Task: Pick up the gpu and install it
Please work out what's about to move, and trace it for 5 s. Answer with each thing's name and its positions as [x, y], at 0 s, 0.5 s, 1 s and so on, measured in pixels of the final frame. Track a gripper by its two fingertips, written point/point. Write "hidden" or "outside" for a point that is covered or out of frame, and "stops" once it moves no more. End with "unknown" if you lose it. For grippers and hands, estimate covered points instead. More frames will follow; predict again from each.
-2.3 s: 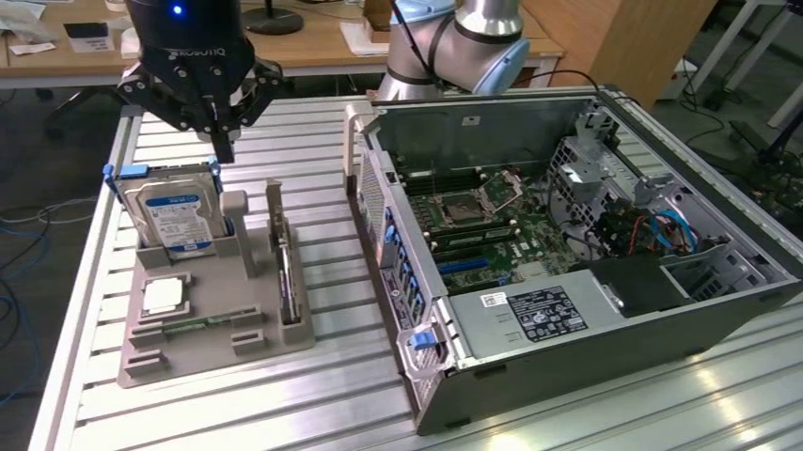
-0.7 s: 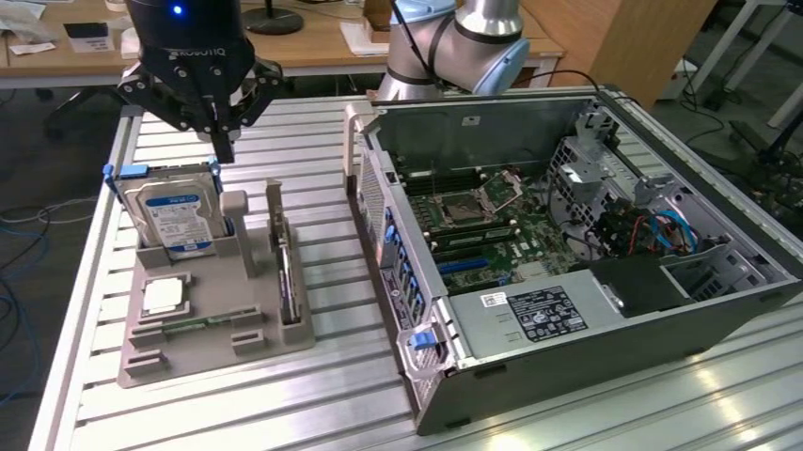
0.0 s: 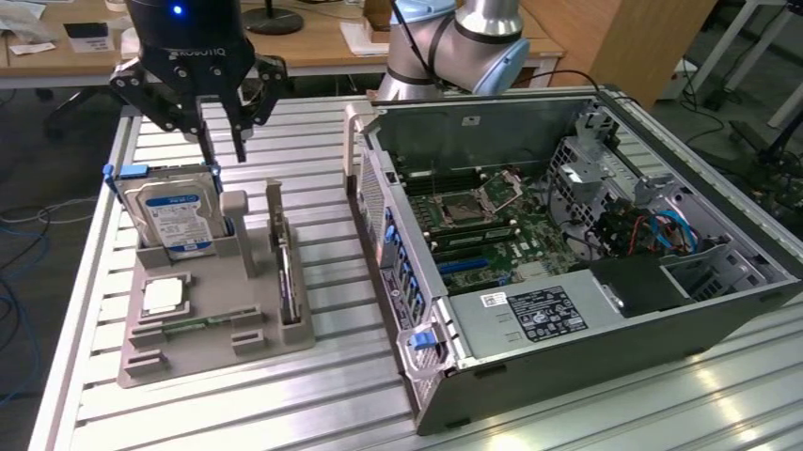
gripper: [237, 158]/[216, 160] [246, 156]/[206, 159] [254, 155]/[201, 159] [263, 158]/[211, 162] [272, 165]/[221, 169] [277, 178]/[226, 182] [280, 184]/[230, 190] [283, 193]/[233, 199] [286, 201]/[237, 207] [290, 207]/[243, 213] [293, 212]/[246, 219]

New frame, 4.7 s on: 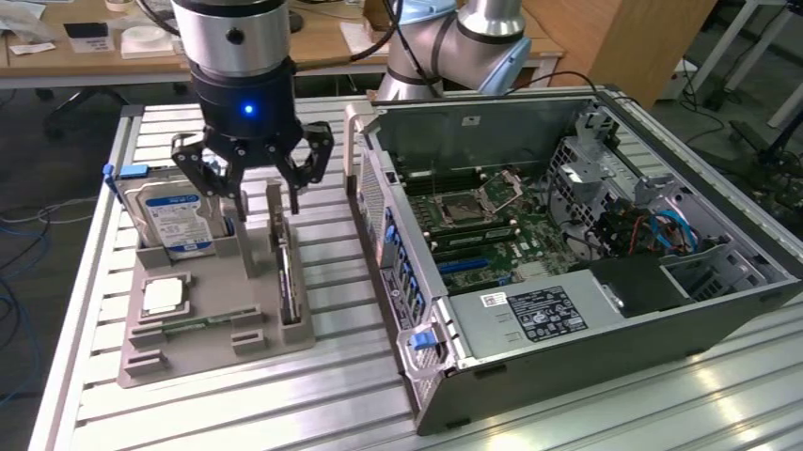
gripper: [292, 209]/[244, 215] [294, 215]/[248, 221] [295, 219]/[249, 225] [295, 219]/[249, 226] [295, 219]/[249, 226] [295, 222]/[249, 228] [296, 227]/[251, 234] [296, 233]/[252, 239] [298, 241]/[254, 247] [299, 247]/[256, 253] [303, 250]/[254, 257]

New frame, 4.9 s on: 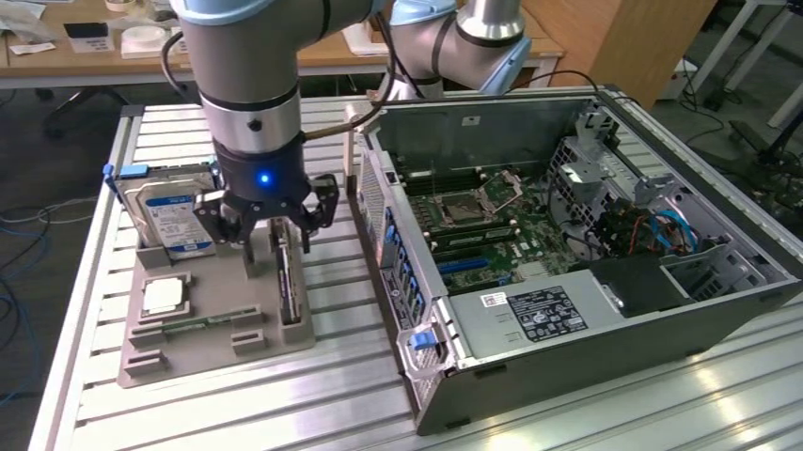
gripper: [300, 250]/[256, 257] [306, 252]/[252, 260] [307, 257]/[254, 265] [307, 262]/[255, 269] [308, 267]/[256, 273] [308, 271]/[258, 277] [309, 273]/[258, 279] [309, 273]/[259, 279] [304, 277]/[265, 281] stops

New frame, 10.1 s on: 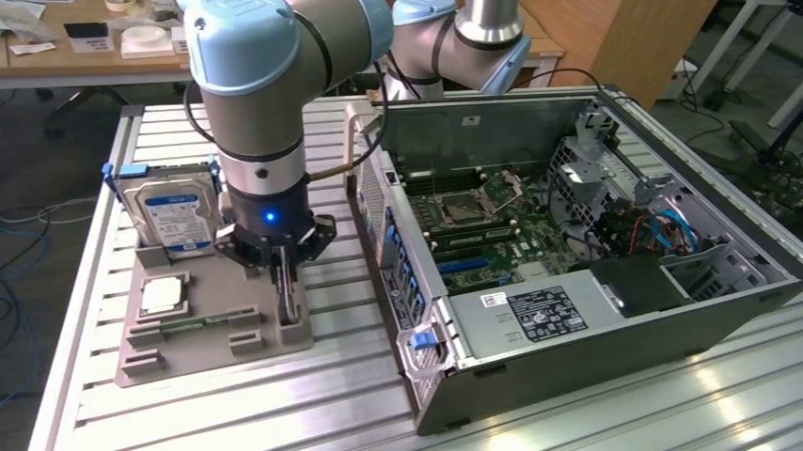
graphics card: [282, 258] [282, 253] [280, 248] [279, 242] [277, 234] [277, 231] [277, 228] [276, 224] [276, 219] [275, 212] [274, 203]
gripper: [292, 278]/[277, 279] [291, 273]/[276, 275] [290, 266]/[275, 267] [289, 259]/[273, 260] [288, 250]/[272, 252] [288, 245]/[271, 247] [288, 242]/[271, 244] [287, 238]/[270, 240] [287, 233]/[270, 235] [286, 226]/[269, 228] [285, 216]/[267, 217]

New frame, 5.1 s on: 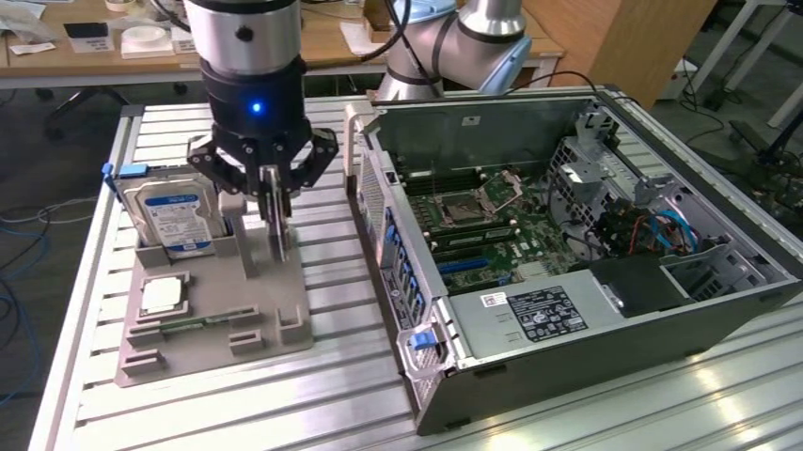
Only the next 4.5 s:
graphics card: [274, 202] [271, 191] [270, 179] [268, 167] [266, 154] [266, 148] [267, 145] [281, 144] [299, 142] [323, 140]
gripper: [285, 213]/[267, 215] [283, 201]/[265, 203] [282, 188]/[263, 190] [281, 177]/[261, 178] [280, 166]/[260, 167] [279, 157]/[259, 158] [280, 156]/[260, 158] [292, 155]/[272, 156] [306, 154]/[287, 155] [327, 151]/[308, 152]

